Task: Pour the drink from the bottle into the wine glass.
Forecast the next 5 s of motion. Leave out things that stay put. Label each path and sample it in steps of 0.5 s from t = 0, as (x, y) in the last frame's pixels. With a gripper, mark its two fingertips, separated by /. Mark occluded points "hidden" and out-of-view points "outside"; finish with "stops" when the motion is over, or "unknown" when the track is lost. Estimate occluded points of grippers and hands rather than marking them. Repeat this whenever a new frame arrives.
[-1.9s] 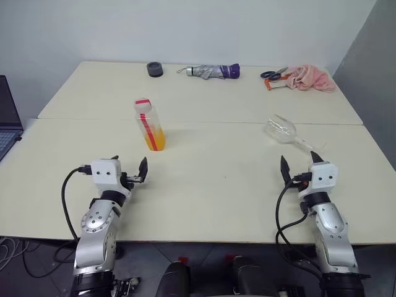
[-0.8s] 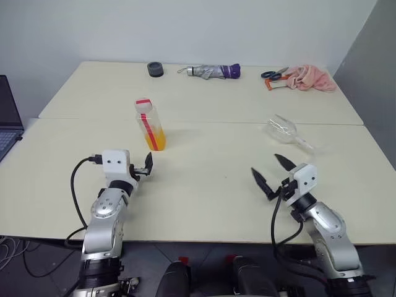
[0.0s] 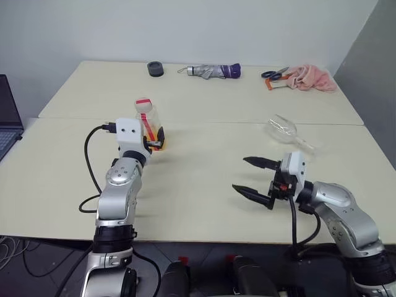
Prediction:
clear bottle of orange drink: (150, 127) (150, 127) (150, 127) (152, 127) (167, 130) (205, 141) (219, 156) (224, 160) (225, 161) (225, 165) (220, 159)
white bottle cap with red stripe: (143, 105) (143, 105) (143, 105) (145, 104) (160, 108) (200, 118) (221, 136) (227, 142) (228, 142) (228, 145) (223, 139)
left gripper: (133, 127)/(162, 126) (136, 119)/(165, 118) (136, 114)/(165, 114) (142, 113)/(158, 112) (160, 114)/(175, 116) (207, 122)/(218, 131) (226, 144)/(230, 155) (232, 150)/(235, 162) (233, 150)/(238, 162) (235, 153)/(239, 166) (230, 146)/(235, 158)
right gripper: (232, 184)/(243, 159) (228, 177)/(239, 150) (226, 173)/(238, 147) (225, 171)/(238, 146) (234, 172)/(248, 148) (246, 181)/(260, 157) (221, 161)/(241, 134) (211, 148)/(230, 124) (212, 144)/(224, 129) (217, 153)/(217, 135) (231, 148)/(243, 123)

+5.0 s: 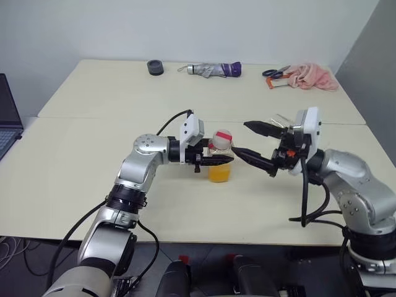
clear bottle of orange drink: (220, 159) (223, 158) (225, 159) (223, 168) (225, 164) (226, 160) (226, 158) (226, 157) (223, 159) (224, 156) (225, 155)
white bottle cap with red stripe: (223, 139) (226, 138) (228, 139) (228, 149) (230, 145) (232, 141) (233, 140) (233, 139) (228, 142) (228, 137) (228, 135)
left gripper: (230, 146)/(235, 158) (233, 147)/(236, 160) (234, 148)/(237, 161) (235, 159)/(237, 172) (237, 155)/(238, 167) (238, 150)/(240, 162) (238, 148)/(240, 161) (238, 148)/(239, 160) (235, 152)/(236, 164) (234, 146)/(237, 158) (234, 144)/(238, 156)
right gripper: (231, 148)/(243, 123) (215, 140)/(236, 121) (213, 140)/(226, 129) (217, 159)/(218, 142) (215, 152)/(227, 136) (213, 144)/(235, 130) (215, 137)/(241, 126) (219, 135)/(235, 128) (217, 148)/(221, 132) (221, 148)/(235, 124) (219, 142)/(239, 118)

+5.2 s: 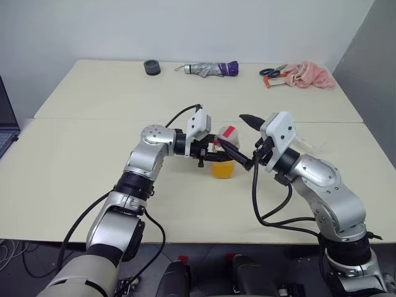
right gripper: (217, 138)/(239, 116) (222, 138)/(244, 116) (230, 140)/(252, 119) (224, 150)/(244, 126) (213, 143)/(234, 118) (217, 140)/(238, 117) (220, 141)/(240, 119) (221, 144)/(241, 121) (218, 147)/(235, 123) (212, 145)/(228, 123) (212, 141)/(224, 125)

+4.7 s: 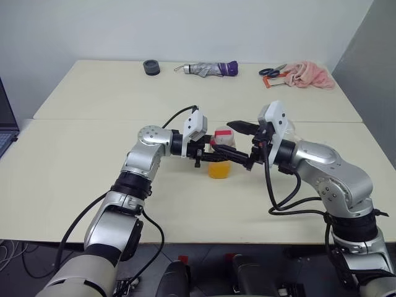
clear bottle of orange drink: (220, 155) (220, 155) (220, 155) (219, 153) (189, 141) (157, 129) (132, 122) (124, 122) stops
white bottle cap with red stripe: (224, 135) (223, 135) (235, 130) (268, 144) hidden hidden hidden hidden hidden hidden hidden
left gripper: (231, 144)/(235, 156) (231, 144)/(234, 157) (231, 144)/(234, 156) (229, 141)/(233, 154) (194, 128)/(202, 137) (158, 114)/(169, 120) (127, 107)/(142, 110) (116, 112)/(138, 114) (113, 122)/(142, 123) (114, 141)/(142, 144) (158, 148)/(181, 162)
right gripper: (211, 145)/(226, 124) (213, 139)/(222, 126) (224, 133)/(233, 120) (258, 147)/(270, 137) (245, 156)/(258, 141) (226, 163)/(239, 141) (203, 161)/(218, 137) (190, 156)/(205, 133) (198, 163)/(213, 141) (220, 172)/(236, 151) (254, 165)/(273, 148)

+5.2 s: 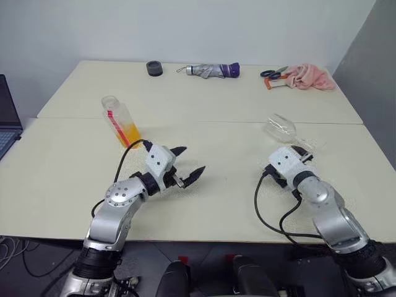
clear wine glass: (292, 134) (292, 134) (292, 134) (291, 133) (236, 106) (222, 123) (223, 134) (216, 136) (197, 133) stops
left gripper: (187, 147)/(206, 166) (198, 145)/(215, 165) (206, 143)/(223, 163) (206, 142)/(223, 163) (183, 144)/(203, 159) (184, 158)/(200, 176) (170, 156)/(186, 174) (160, 149)/(177, 166) (149, 141)/(169, 158) (151, 133)/(172, 151) (151, 133)/(172, 150)
right gripper: (271, 160)/(291, 145) (283, 151)/(303, 134) (288, 147)/(308, 127) (297, 142)/(302, 135) (232, 119)/(239, 118) (216, 134)/(225, 134) (216, 145)/(225, 145) (207, 147)/(217, 147) (190, 144)/(200, 143) (184, 150)/(203, 138) (192, 159)/(209, 145)

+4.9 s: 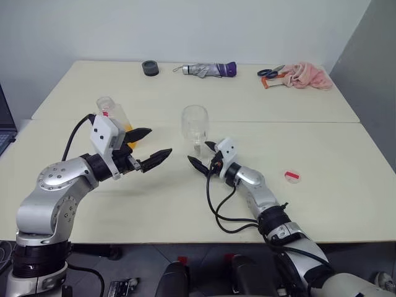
clear bottle of orange drink: (117, 124) (120, 123) (121, 123) (122, 123) (122, 123) (123, 122) (134, 117) (167, 98) (172, 94) (175, 90) (175, 86)
left gripper: (152, 130)/(173, 148) (144, 144)/(167, 158) (109, 153)/(137, 158) (108, 141)/(136, 145) (108, 128)/(136, 131) (114, 122)/(140, 125) (129, 116)/(144, 119) (164, 97)/(177, 101) (169, 95)/(177, 88) (172, 92)/(176, 78) (173, 86)/(177, 72)
right gripper: (187, 155)/(204, 142) (212, 172)/(227, 156) (223, 194)/(233, 166) (220, 192)/(230, 163) (216, 189)/(226, 160) (213, 189)/(224, 158) (214, 183)/(226, 153) (218, 157)/(235, 130) (216, 148)/(235, 124) (214, 144)/(234, 121) (213, 147)/(232, 124)

